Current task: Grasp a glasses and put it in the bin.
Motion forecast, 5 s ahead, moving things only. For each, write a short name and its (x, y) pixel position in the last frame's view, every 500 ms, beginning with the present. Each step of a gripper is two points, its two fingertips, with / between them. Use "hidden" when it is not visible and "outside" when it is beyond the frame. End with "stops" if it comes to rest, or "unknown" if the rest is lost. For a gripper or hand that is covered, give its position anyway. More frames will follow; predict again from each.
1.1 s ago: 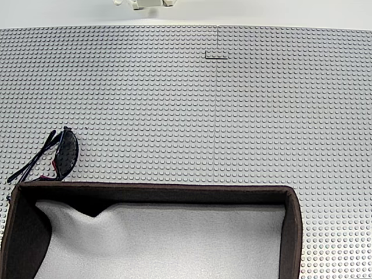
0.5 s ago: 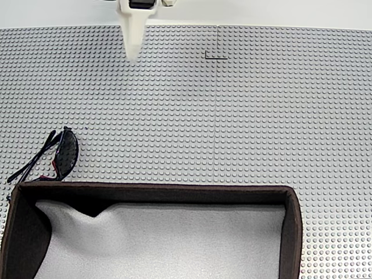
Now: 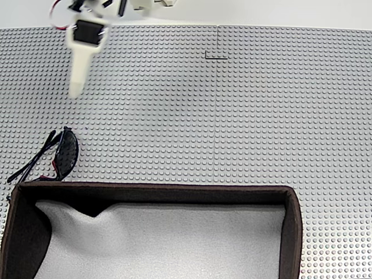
black and pink sunglasses: (45, 165) (45, 165) (45, 165) (46, 166) (45, 166) (40, 164) (29, 142) (12, 109) (29, 146) (55, 201) (81, 255)
white robot gripper: (74, 96)/(76, 96) (47, 117)/(65, 112) (33, 128)/(60, 123) (46, 137)/(75, 132) (47, 138)/(73, 135) (55, 137)/(68, 136) (47, 119)/(55, 119) (30, 92)/(39, 90) (50, 84)/(58, 86) (80, 81)/(87, 87) (109, 78)/(116, 88)

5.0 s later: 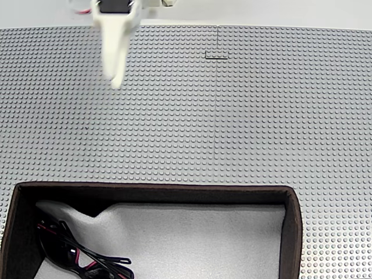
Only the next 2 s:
white robot gripper: (109, 78)/(116, 88) (116, 24)/(115, 41) (117, 18)/(115, 31) (116, 25)/(116, 30) (120, 34)/(120, 36)

